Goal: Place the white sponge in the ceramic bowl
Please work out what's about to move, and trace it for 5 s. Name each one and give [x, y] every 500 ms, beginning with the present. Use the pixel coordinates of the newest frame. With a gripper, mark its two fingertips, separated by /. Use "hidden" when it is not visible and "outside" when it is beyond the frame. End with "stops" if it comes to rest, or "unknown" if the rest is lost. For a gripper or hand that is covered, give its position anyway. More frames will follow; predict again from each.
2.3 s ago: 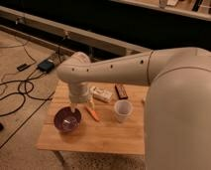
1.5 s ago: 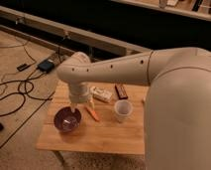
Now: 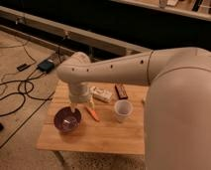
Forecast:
robot's right gripper: [74, 112]/[94, 110] [75, 111]/[96, 109] [96, 106]/[116, 105] [114, 103]/[133, 104] [128, 103]/[148, 106] [137, 104]/[156, 108] [139, 104]/[157, 106] [142, 106]/[160, 108] [142, 107]/[160, 109] [143, 108]/[160, 109] [144, 107]/[161, 109]

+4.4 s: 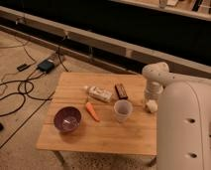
white sponge: [151, 104] [151, 104] [151, 104] [152, 103] [150, 100] [146, 93] [136, 91] [126, 89] [110, 95] [98, 100] [85, 102]
robot's right gripper: [142, 108]/[160, 109] [144, 108]/[161, 109] [147, 108]/[157, 109] [151, 109]/[153, 109] [147, 104]/[148, 104] [146, 97]/[148, 97] [137, 92]/[139, 92] [123, 93]/[124, 92] [108, 98]/[109, 97] [95, 103]/[96, 102] [84, 105]/[85, 105]

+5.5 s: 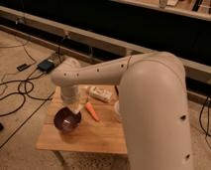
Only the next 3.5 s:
white sponge: [75, 107] [71, 110] [68, 113] [67, 113] [66, 116] [65, 121] stops
robot's right gripper: [74, 110]/[75, 109] [67, 116]/[68, 115] [65, 118]/[67, 116] [62, 120]/[73, 111] [60, 121]/[75, 109] [61, 118]/[76, 107] [68, 108]/[84, 98] [71, 105]/[87, 96]

